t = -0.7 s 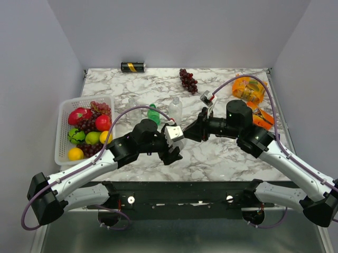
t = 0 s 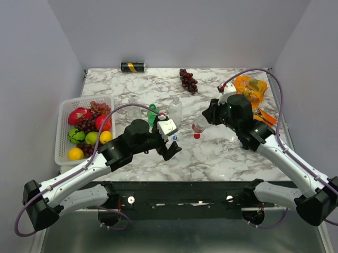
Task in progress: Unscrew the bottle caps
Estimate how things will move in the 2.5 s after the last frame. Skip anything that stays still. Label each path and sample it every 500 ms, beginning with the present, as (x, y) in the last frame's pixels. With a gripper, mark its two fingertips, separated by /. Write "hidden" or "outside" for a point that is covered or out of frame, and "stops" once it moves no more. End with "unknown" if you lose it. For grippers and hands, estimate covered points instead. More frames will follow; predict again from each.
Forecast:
clear bottle with red label: (201, 122) (202, 115) (198, 114) stops
robot's left gripper: (172, 131)/(182, 148) (148, 116)/(165, 126) (144, 115)/(161, 124) (144, 115)/(161, 124) (140, 114)/(157, 121) (107, 106)/(128, 106)
robot's right gripper: (204, 112)/(209, 111) (203, 104)/(208, 103) (197, 103)/(202, 102) (192, 105)/(204, 102) (192, 98)/(209, 94) (222, 98)/(240, 98)

